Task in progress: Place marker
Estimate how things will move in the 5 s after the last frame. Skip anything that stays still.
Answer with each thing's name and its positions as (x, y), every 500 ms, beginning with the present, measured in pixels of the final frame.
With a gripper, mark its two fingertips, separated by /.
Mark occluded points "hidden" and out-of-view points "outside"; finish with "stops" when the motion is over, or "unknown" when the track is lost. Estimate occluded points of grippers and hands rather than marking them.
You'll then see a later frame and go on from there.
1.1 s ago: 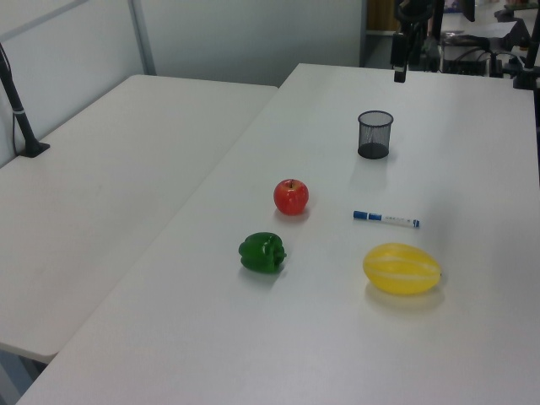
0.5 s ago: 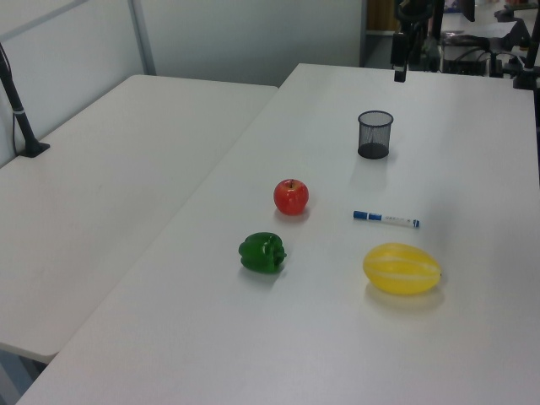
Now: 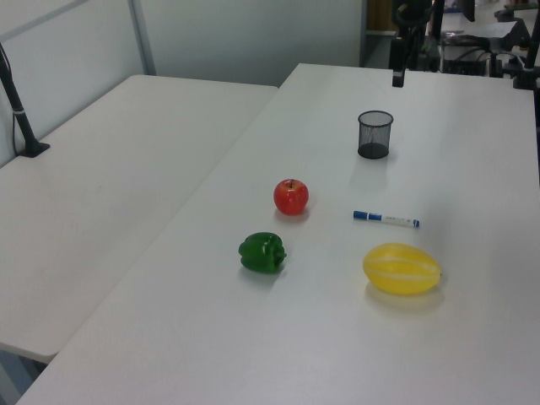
white marker with blue cap: (386, 219) (386, 219) (386, 219) (386, 219) (386, 219) (386, 219) (387, 219) (388, 214) (390, 201) (395, 153) (404, 112)
gripper: (410, 69)/(397, 86) (399, 92)/(392, 112) (396, 108)/(389, 128) (383, 154)/(375, 175) (377, 181)/(369, 204) (378, 194)/(369, 217) (373, 207)/(368, 218) (371, 211)/(369, 215) (373, 198)/(371, 202) (376, 149)/(374, 153) (382, 113)/(379, 117)

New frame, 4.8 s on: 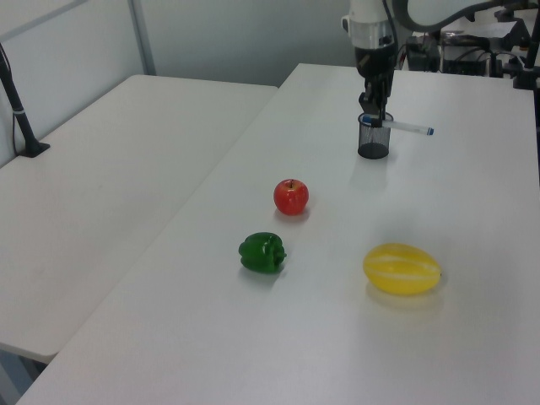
white marker with blue cap: (398, 126) (411, 98) (412, 75) (385, 68) (366, 78) (362, 99) (364, 111) (367, 119) (371, 129) stops
gripper: (379, 122)/(377, 126) (391, 97)/(389, 101) (399, 71)/(397, 75) (369, 58)/(366, 61) (351, 65)/(348, 68) (354, 92)/(351, 95) (353, 100)/(350, 103) (354, 99)/(349, 105) (361, 91)/(346, 107) (354, 91)/(340, 107) (348, 100)/(335, 117)

